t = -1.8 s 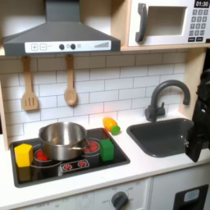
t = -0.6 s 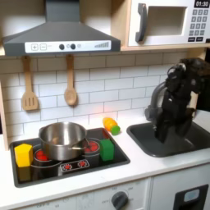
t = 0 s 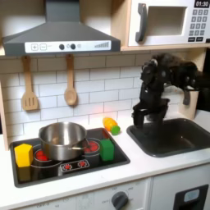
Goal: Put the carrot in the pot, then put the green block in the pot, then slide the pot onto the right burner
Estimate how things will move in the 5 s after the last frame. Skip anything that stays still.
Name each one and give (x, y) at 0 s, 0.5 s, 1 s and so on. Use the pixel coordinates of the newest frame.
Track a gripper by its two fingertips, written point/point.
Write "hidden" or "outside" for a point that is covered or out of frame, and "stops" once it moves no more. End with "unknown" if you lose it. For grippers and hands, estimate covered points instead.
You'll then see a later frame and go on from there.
gripper: (139, 127)/(154, 122) (127, 121)/(142, 116) (118, 116)/(132, 112) (116, 115)/(129, 111) (116, 115)/(129, 111) (110, 117)/(124, 114) (107, 122)/(120, 118) (105, 125)/(118, 122) (103, 129)/(116, 125) (106, 126)/(115, 123) (108, 124)/(117, 122)

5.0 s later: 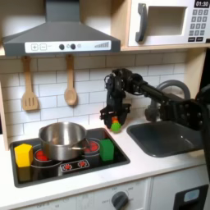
orange toy carrot: (113, 123) (115, 121) (120, 112) (116, 111) (112, 109) (105, 109) (96, 111) (85, 115) (75, 120) (70, 124) (68, 129)
gripper: (108, 124)/(117, 122) (110, 124)/(119, 121) (115, 114)/(124, 112) (112, 113)/(122, 110) (105, 112)/(114, 108) (100, 112)/(110, 108) (92, 115)/(101, 111) (80, 118)/(89, 114) (70, 123)/(80, 119) (66, 127)/(76, 123) (64, 131)/(73, 126)

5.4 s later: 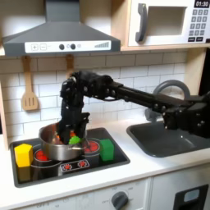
orange toy carrot: (69, 137) (67, 143) (64, 144) stops
gripper: (65, 140)/(74, 136) (63, 142)/(77, 135) (57, 129)/(72, 122) (76, 123)/(91, 117) (90, 125)/(106, 119) (97, 135)/(113, 129) (96, 141)/(112, 136) (95, 146)/(111, 141) stops

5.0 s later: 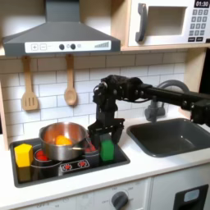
green block: (107, 150) (107, 150) (107, 150) (107, 150) (108, 146) (106, 135) (99, 126) (87, 123) (76, 125) (68, 128) (63, 132)
gripper: (96, 145)/(112, 141) (97, 150)/(113, 145) (98, 155)/(113, 150) (98, 155)/(111, 151) (102, 152)/(110, 150) (99, 137)/(107, 135) (92, 126)/(100, 124) (79, 124)/(87, 122) (68, 129)/(76, 126) (61, 133)/(68, 130) (55, 137)/(63, 133)

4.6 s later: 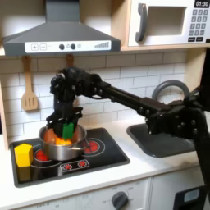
orange toy carrot: (65, 144) (65, 144) (64, 144) (69, 143) (70, 142) (70, 142) (70, 142) (70, 142) (70, 142) (69, 142) (66, 143)
green block: (67, 129) (62, 132) (57, 134) (58, 139) (57, 145) (57, 146) (56, 146) (56, 146) (56, 146) (56, 146) (52, 144)
gripper: (59, 133)/(67, 130) (54, 137)/(62, 133) (49, 137)/(57, 134) (47, 138)/(59, 134) (46, 140)/(61, 134) (51, 136)/(67, 129) (67, 128)/(82, 123) (72, 130)/(88, 125) (75, 133)/(91, 128) (75, 135)/(91, 130) (74, 140)/(90, 135)

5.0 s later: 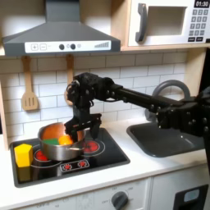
orange toy carrot: (66, 143) (67, 143) (66, 145) (66, 146) (74, 144) (86, 141) (91, 139) (94, 138) stops
green block: (52, 144) (52, 145) (52, 148) (53, 150) (63, 148) (74, 144) (80, 142) (83, 141) stops
steel pot: (62, 141) (61, 141) (60, 144) (60, 145) (70, 144) (82, 141) (88, 138) (91, 137) stops
gripper: (74, 140)/(90, 135) (76, 141)/(89, 137) (81, 140)/(83, 139) (83, 140)/(83, 140) (90, 138)/(91, 138) (102, 137)/(103, 136) (109, 135)/(109, 134) (110, 134)/(113, 134) (106, 136)/(119, 132) (105, 137)/(120, 133) (107, 132)/(122, 128)

